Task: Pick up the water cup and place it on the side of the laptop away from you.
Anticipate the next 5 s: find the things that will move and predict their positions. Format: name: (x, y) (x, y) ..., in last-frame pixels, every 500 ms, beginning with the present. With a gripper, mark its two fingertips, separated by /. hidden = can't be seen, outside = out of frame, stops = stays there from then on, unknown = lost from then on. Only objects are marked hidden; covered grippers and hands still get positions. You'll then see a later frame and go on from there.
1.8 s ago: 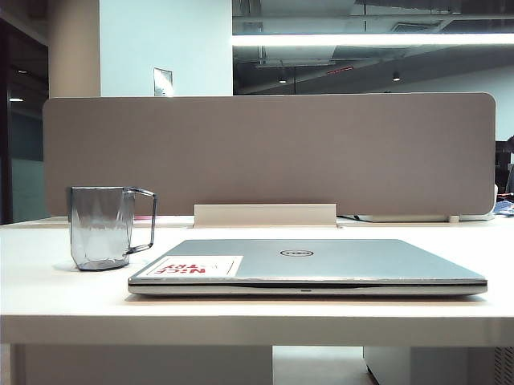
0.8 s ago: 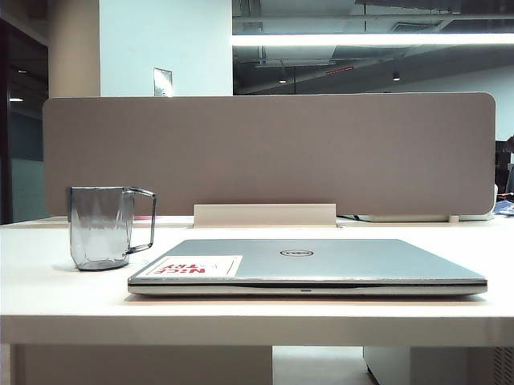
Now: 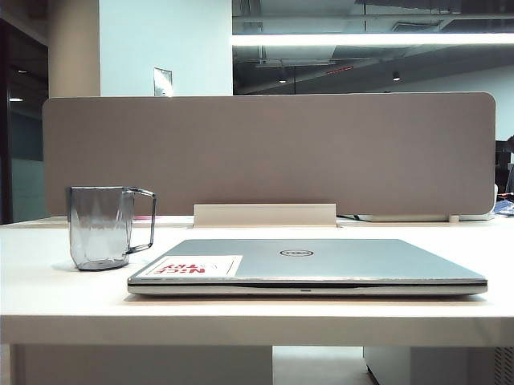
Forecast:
clear cup with handle: (106, 227) (106, 227) (106, 227) (106, 227) (106, 227) (103, 227) (101, 227) (114, 216) (171, 175) (224, 158) (261, 184)
robot's left gripper: outside (60, 58)/(63, 57) (163, 153)/(165, 153) (150, 202)/(168, 199) (147, 206)/(165, 203) (138, 214)/(156, 212) (147, 212)/(156, 211) (150, 207)/(154, 207) (213, 157)/(216, 157) (257, 137)/(260, 137) (310, 170)/(313, 169)

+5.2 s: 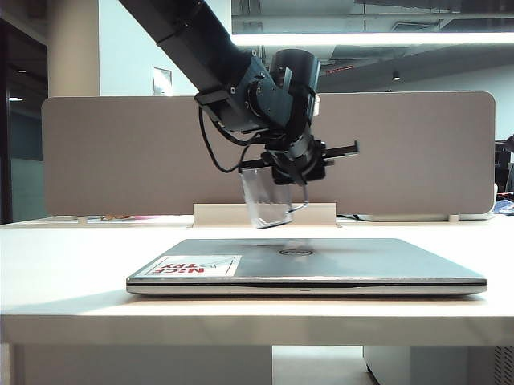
clear cup with handle: (270, 196) (270, 197) (273, 207) (271, 211) stops
robot's left gripper: (303, 177)/(305, 176) (294, 184)/(297, 183) (303, 189)/(306, 189) (302, 193)/(305, 192) (303, 195)/(306, 194) (302, 197)/(309, 196) (301, 203)/(309, 202) (319, 215)/(330, 215) (323, 164)/(330, 164) (246, 62)/(253, 62) (114, 39)/(121, 41)

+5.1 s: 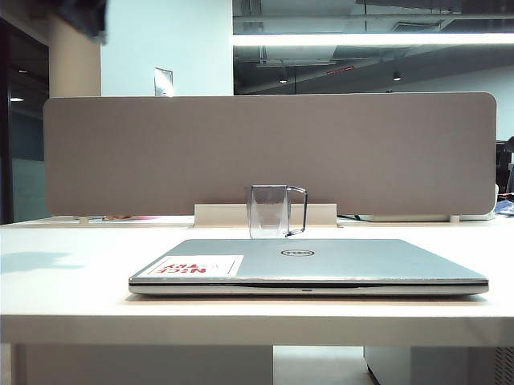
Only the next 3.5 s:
robot's left gripper: (101, 43)/(108, 44) (30, 88)/(39, 88) outside outside outside outside stops

